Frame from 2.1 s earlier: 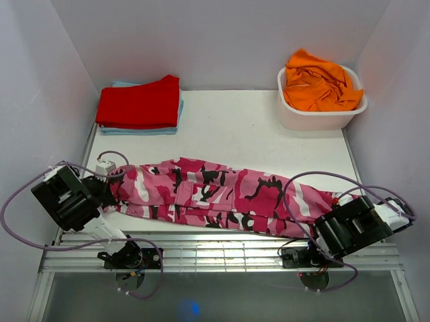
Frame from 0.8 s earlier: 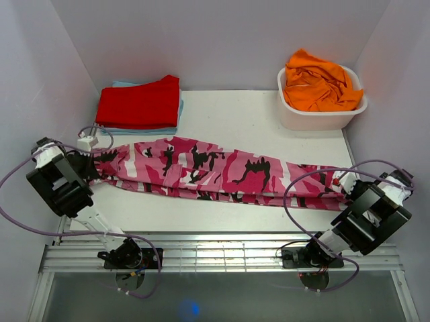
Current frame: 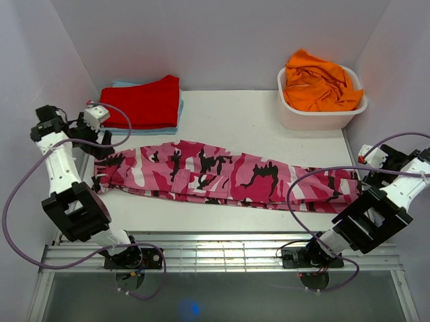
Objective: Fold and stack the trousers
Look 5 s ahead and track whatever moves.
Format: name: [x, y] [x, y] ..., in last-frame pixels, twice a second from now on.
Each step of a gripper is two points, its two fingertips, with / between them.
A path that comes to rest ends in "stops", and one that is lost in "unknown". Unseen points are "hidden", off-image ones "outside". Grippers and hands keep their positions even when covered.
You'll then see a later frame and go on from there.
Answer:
robot's left gripper: [100, 138]/[115, 150] [137, 176]/[142, 178] [124, 173]/[130, 177] [121, 171]/[128, 176] [121, 171]/[128, 176] [121, 171]/[129, 177] [124, 162]/[134, 168] [129, 166]/[140, 171] [130, 171]/[140, 175] [131, 165]/[141, 168] [166, 179]/[170, 190]
robot's right gripper: [376, 183]/[387, 163] [357, 185]/[370, 172] [349, 182]/[357, 173] [332, 185]/[338, 178] [336, 182]/[336, 182] [338, 171]/[339, 169] [335, 172]/[339, 165] [324, 212]/[324, 211] [334, 213]/[334, 211] [351, 191]/[355, 182] [313, 184]/[318, 175]

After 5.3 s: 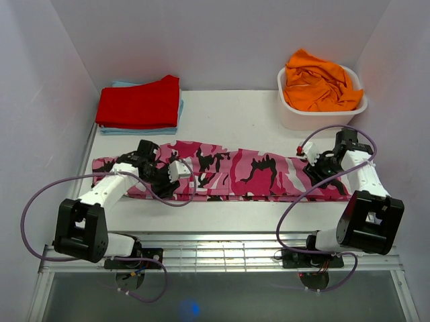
robot's left gripper: [171, 186]/[173, 197] [171, 183]/[173, 191] [171, 189]/[171, 189] [169, 190]/[169, 190] [168, 205]/[168, 205] [167, 181]/[173, 197] [161, 156]/[176, 164] [155, 158]/[168, 159] [132, 150]/[149, 152] [105, 186]/[121, 195] [101, 190]/[111, 205]
robot's right gripper: [312, 186]/[317, 177] [313, 188]/[318, 180] [314, 188]/[319, 181] [315, 188]/[320, 181] [315, 188]/[320, 181] [313, 192]/[319, 186] [314, 197]/[323, 189] [314, 197]/[328, 186] [325, 194]/[340, 186] [310, 187]/[322, 177] [300, 193]/[310, 184]

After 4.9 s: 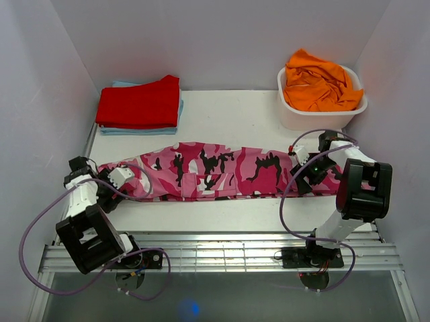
pink camouflage trousers: [223, 173] [223, 173] [223, 173] [223, 172] [224, 172] [224, 172] [224, 172] [223, 172] [218, 172] [208, 172] [205, 172]
robot's left gripper: [103, 193]/[115, 207] [103, 195]/[105, 198] [93, 168]/[95, 172] [100, 187]/[102, 191] [79, 151]/[91, 166] [115, 190]/[122, 192] [102, 179]/[116, 176] [121, 170]/[134, 169] [120, 175]/[131, 173] [100, 175]/[112, 173] [100, 175]/[113, 173]
robot's right gripper: [299, 194]/[309, 184] [301, 193]/[310, 184] [301, 193]/[310, 185] [302, 192]/[310, 184] [304, 193]/[312, 184] [304, 193]/[312, 184] [305, 193]/[312, 184] [302, 192]/[311, 183] [324, 175]/[339, 172] [331, 180]/[347, 181] [326, 186]/[332, 187]

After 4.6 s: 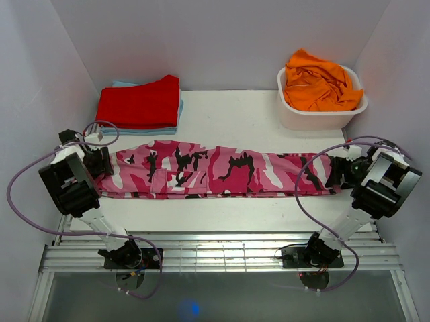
pink camouflage trousers: [205, 172] [205, 172] [212, 175] [204, 175] [196, 175] [192, 175] [189, 175] stops
robot's left gripper: [100, 175]/[113, 173] [101, 175]/[114, 172] [112, 168]/[130, 169] [129, 184]/[145, 183] [130, 183]/[146, 181] [130, 184]/[146, 182] [130, 184]/[146, 182] [130, 184]/[146, 182] [130, 184]/[146, 182] [131, 183]/[146, 181] [186, 153]/[196, 162]
robot's right gripper: [326, 186]/[340, 188] [328, 188]/[328, 188] [347, 179]/[347, 179] [292, 161]/[292, 161] [243, 166]/[243, 166] [224, 169]/[224, 169] [211, 175]/[211, 175] [203, 181]/[204, 181] [192, 181]/[196, 179] [193, 182]/[198, 178] [244, 172]/[247, 171]

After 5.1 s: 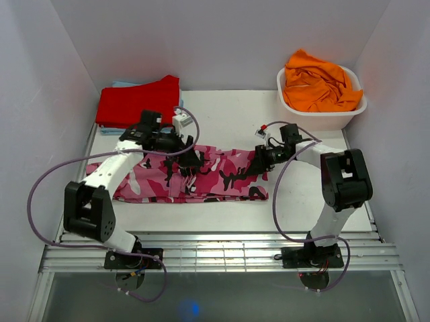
pink camouflage trousers: [186, 175] [186, 175] [186, 175] [188, 175] [189, 176] [197, 172] [209, 171] [212, 170] [216, 171] [223, 172] [232, 172]
robot's left gripper: [191, 155]/[201, 164] [193, 157]/[205, 156] [165, 142]/[178, 142] [124, 164]/[137, 161] [154, 142]/[166, 148] [192, 143]/[192, 143] [177, 134]/[189, 139] [138, 149]/[151, 148] [126, 155]/[138, 152] [133, 175]/[146, 170] [152, 185]/[159, 180]
robot's right gripper: [244, 174]/[248, 173] [249, 187]/[252, 188] [261, 181]/[269, 181] [261, 171]/[270, 172] [267, 176]/[267, 176] [279, 175]/[279, 175] [297, 172]/[307, 169] [297, 183]/[305, 186] [299, 191]/[299, 191] [330, 166]/[330, 166] [281, 154]/[281, 154]

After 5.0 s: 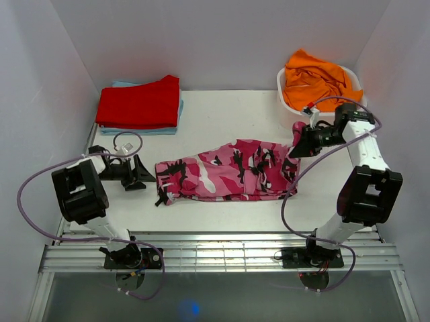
pink camouflage trousers: [233, 172] [225, 173] [217, 174] [212, 174] [209, 173] [206, 172] [206, 172] [206, 172] [207, 172] stops
robot's left gripper: [147, 186]/[156, 179] [165, 182]/[165, 182] [168, 181]/[168, 181] [170, 181]/[170, 181] [171, 181]/[171, 181] [170, 183]/[172, 180] [131, 166]/[144, 159] [175, 167]/[178, 166] [176, 188]/[178, 182] [162, 159]/[171, 159] [160, 141]/[172, 140]
robot's right gripper: [289, 155]/[289, 155] [244, 155]/[244, 155] [208, 161]/[208, 161] [182, 172]/[182, 172] [170, 172]/[170, 172] [166, 183]/[166, 183] [170, 171]/[176, 165] [217, 171]/[217, 168] [229, 194]/[230, 197] [226, 171]/[230, 168] [224, 139]/[229, 135]

